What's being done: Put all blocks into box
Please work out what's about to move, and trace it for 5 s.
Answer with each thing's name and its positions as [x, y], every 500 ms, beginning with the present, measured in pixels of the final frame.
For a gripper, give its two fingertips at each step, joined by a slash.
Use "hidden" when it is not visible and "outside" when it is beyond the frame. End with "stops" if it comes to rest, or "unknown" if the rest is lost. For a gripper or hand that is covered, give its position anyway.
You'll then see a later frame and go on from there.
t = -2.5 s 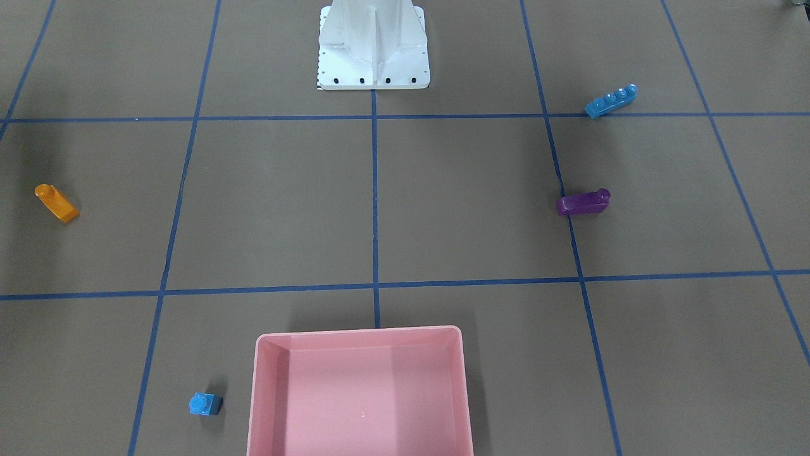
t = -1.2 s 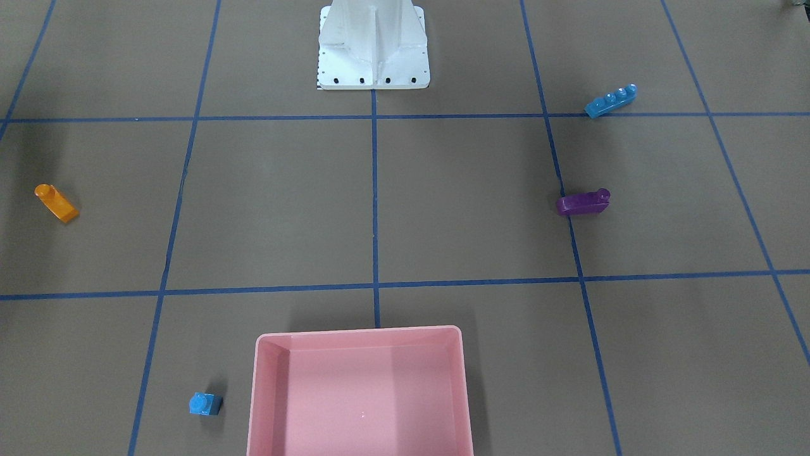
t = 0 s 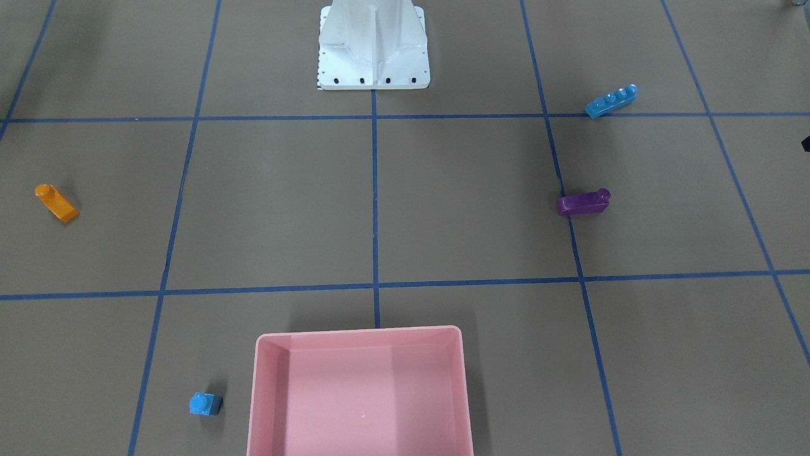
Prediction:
green two-stud block: hidden hidden hidden hidden hidden hidden hidden hidden [220, 407] [274, 411] [326, 416]
robot's left gripper: outside/[807, 149] outside/[808, 151] outside/[809, 151] outside/[809, 151] outside/[798, 154] [774, 172]/[731, 165] [689, 167]/[646, 154] [641, 137]/[604, 117] [648, 116]/[617, 93] [633, 107]/[606, 81] [628, 106]/[603, 80]
robot's right gripper: outside outside outside outside outside outside outside [83, 319]/[64, 317] [213, 381]/[192, 375] [310, 413]/[290, 403] [339, 409]/[305, 392]

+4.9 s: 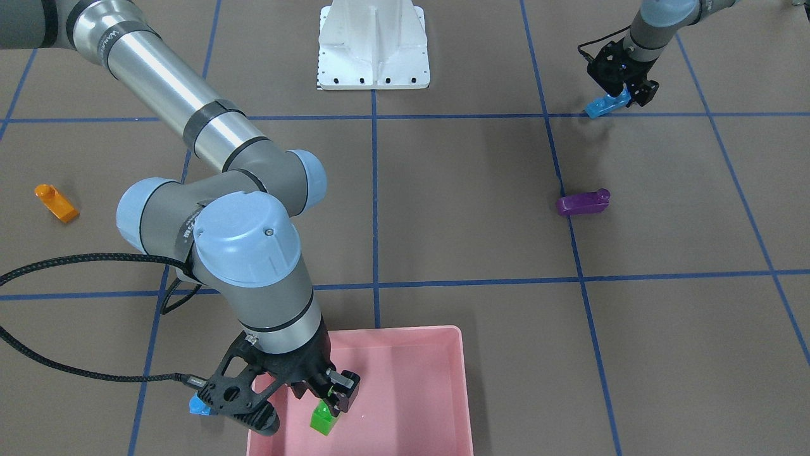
long blue block: [610, 101] [609, 102] [607, 103] [606, 104] [553, 148] [499, 192] [446, 236] [404, 294] [389, 333] [389, 363] [388, 386]
orange block: [56, 203] hidden hidden hidden hidden hidden [56, 203] [56, 203] [56, 202] [57, 202] [72, 215]
robot's left gripper: [628, 105]/[603, 80] [630, 110]/[605, 86] [628, 110]/[609, 92] [614, 107]/[604, 98] [607, 134]/[593, 126] [543, 168]/[525, 163] [450, 221]/[431, 221] [395, 274]/[375, 277] [380, 319]/[360, 324] [385, 352]/[365, 357] [401, 364]/[361, 373]
robot's right gripper: [334, 409]/[306, 395] [339, 409]/[284, 384] [217, 408]/[166, 385] [111, 397]/[61, 381] [43, 333]/outside [59, 254]/[11, 266] [91, 206]/[49, 226] [89, 193]/[49, 217] [82, 182]/[45, 203] [72, 189]/[57, 197] [67, 191]/[51, 200]

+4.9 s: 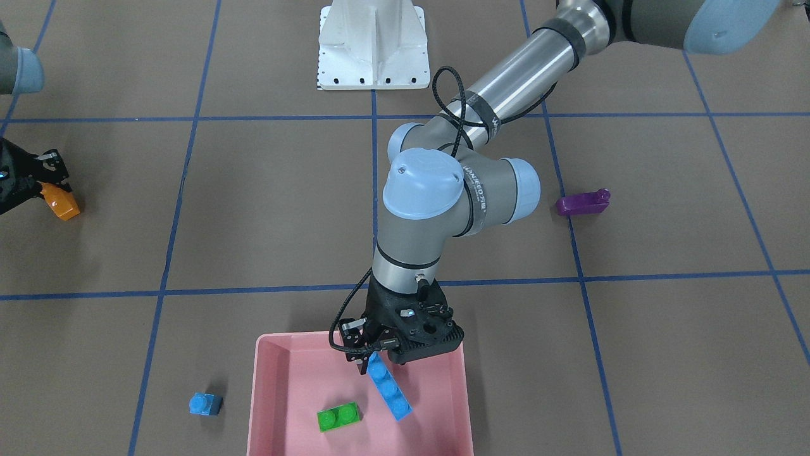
orange block: [58, 201] [127, 269] [196, 336] [254, 385] [287, 387] [317, 386] [319, 374] [321, 364] stops
purple block: [583, 203] [583, 203] [583, 203] [583, 203] [583, 203] [583, 203] [583, 203] [577, 207] [542, 226] [507, 246] [475, 274]
robot's left gripper: [398, 363]/[363, 371] [434, 333]/[378, 339] [536, 260]/[485, 252] [603, 214]/[558, 195] [614, 207]/[576, 179] [600, 206]/[576, 175] [599, 214]/[580, 183] [599, 216]/[582, 186] [591, 206]/[583, 194] [551, 215]/[536, 204] [488, 265]/[468, 257]
robot's right gripper: [68, 190]/[52, 198] [90, 229]/[72, 237] [193, 312]/[170, 313] [287, 377]/[266, 371] [322, 382]/[303, 375] [341, 380]/[311, 369] [323, 406]/[267, 388] [251, 429]/[192, 412] [180, 433]/[121, 421] [187, 410]/[131, 400] [205, 401]/[152, 393]

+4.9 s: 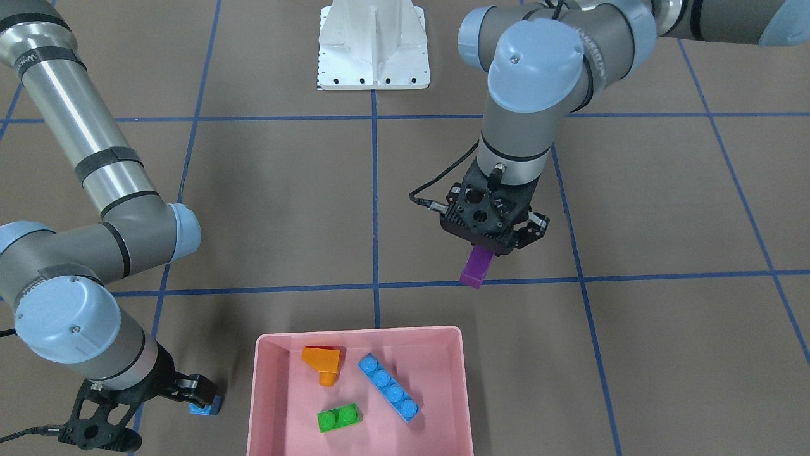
purple block: [478, 262] [459, 320] [440, 379] [439, 398] [440, 408] stops
small blue block: [205, 404] [205, 404] [205, 404] [202, 404] [199, 406] [236, 406] [277, 406] [316, 402] [343, 389] stops
robot's left gripper: [498, 250]/[479, 241] [466, 317]/[445, 311] [453, 363]/[431, 358] [441, 392]/[419, 387] [454, 395]/[393, 379] [533, 355]/[471, 332] [680, 306]/[617, 287] [773, 234]/[712, 221] outside/[772, 165] outside/[803, 130] outside/[800, 118]
robot's right gripper: [203, 401]/[149, 392] [216, 401]/[164, 393] [225, 403]/[174, 395] [229, 403]/[180, 396] [215, 404]/[194, 401] [208, 450]/[186, 446] [299, 427]/[277, 422] [330, 369]/[288, 363] [224, 307]/[164, 302] [48, 230]/outside outside

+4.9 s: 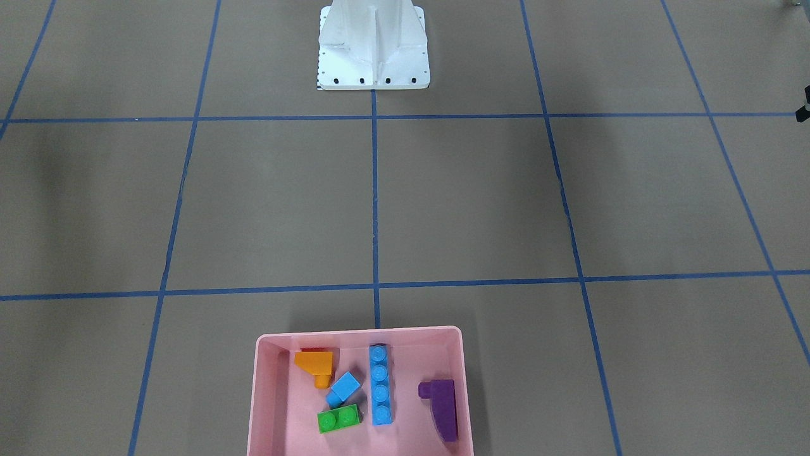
robot's left gripper: outside/[800, 119] outside/[800, 119] outside/[801, 126] outside/[805, 140] outside outside outside stops

